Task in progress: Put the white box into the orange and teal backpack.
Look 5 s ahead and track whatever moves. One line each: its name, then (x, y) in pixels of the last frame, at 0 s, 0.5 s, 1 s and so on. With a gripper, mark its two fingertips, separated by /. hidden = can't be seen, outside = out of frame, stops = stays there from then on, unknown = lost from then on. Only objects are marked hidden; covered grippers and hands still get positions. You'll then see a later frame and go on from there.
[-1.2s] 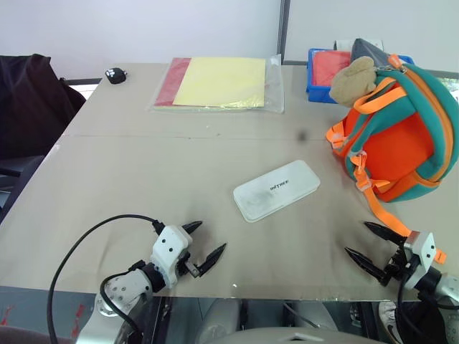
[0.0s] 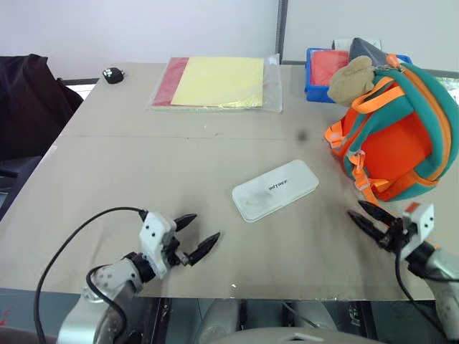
white box: (276, 191) (277, 190) (279, 190) (274, 195) (265, 198) (264, 194) (226, 167) (205, 149) (206, 134) (214, 115) (216, 98)
orange and teal backpack: (397, 134) (394, 125) (389, 120) (386, 120) (385, 120) (390, 120) (386, 115) (373, 111) (354, 118) (335, 133) (330, 138)
tan plush zipper charm: (351, 81) (349, 76) (346, 70) (343, 71) (341, 70) (347, 70) (341, 67) (322, 64) (301, 82) (283, 113) (279, 123)
left gripper: (197, 214)/(220, 232) (223, 198)/(230, 205) (246, 183)/(236, 197) (245, 190)/(238, 201) (241, 200)/(237, 205) (233, 192)/(229, 198) (194, 167)/(190, 174) (174, 151)/(171, 158) (173, 138)/(169, 145) (176, 120)/(172, 127) (176, 104)/(173, 112)
right gripper: (347, 210)/(358, 200) (334, 172)/(338, 168) (321, 170)/(325, 166) (311, 178)/(313, 175) (304, 183)/(306, 180) (308, 180)/(312, 175) (324, 127)/(349, 121) (307, 99)/(323, 98) (295, 118)/(301, 117) (297, 155)/(302, 154) (297, 165)/(302, 164)

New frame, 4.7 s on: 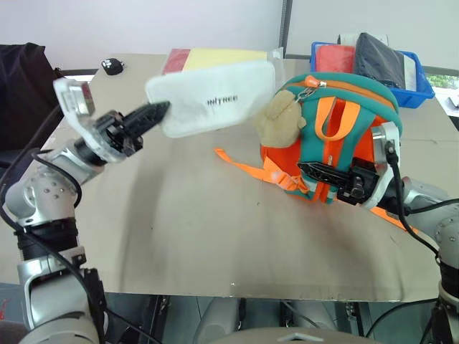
white box: (212, 99) (219, 97) (232, 120) (264, 119) hidden hidden hidden hidden hidden hidden hidden
orange and teal backpack: (331, 137) (330, 138) (334, 138) (334, 137) (335, 134) (335, 132) (334, 132) (334, 133) (327, 128) (322, 137) (332, 160)
tan plush zipper charm: (280, 120) (278, 124) (280, 125) (280, 119) (281, 114) (280, 112) (277, 112) (274, 113) (247, 118) (237, 137) (245, 157)
left gripper: (171, 102)/(167, 110) (180, 105)/(176, 113) (192, 127)/(188, 132) (229, 118)/(227, 128) (270, 105)/(271, 120) (274, 80)/(280, 96) (258, 73)/(272, 87) (274, 92)/(287, 105) (254, 108)/(263, 116) (232, 136)/(241, 144) (213, 161)/(226, 177)
right gripper: (297, 164)/(302, 163) (297, 166)/(302, 164) (296, 165)/(301, 163) (295, 165)/(300, 163) (293, 163)/(298, 161) (288, 163)/(293, 161) (283, 162)/(288, 160) (280, 161)/(285, 159) (284, 150)/(290, 147) (300, 144)/(306, 141) (297, 194)/(303, 191)

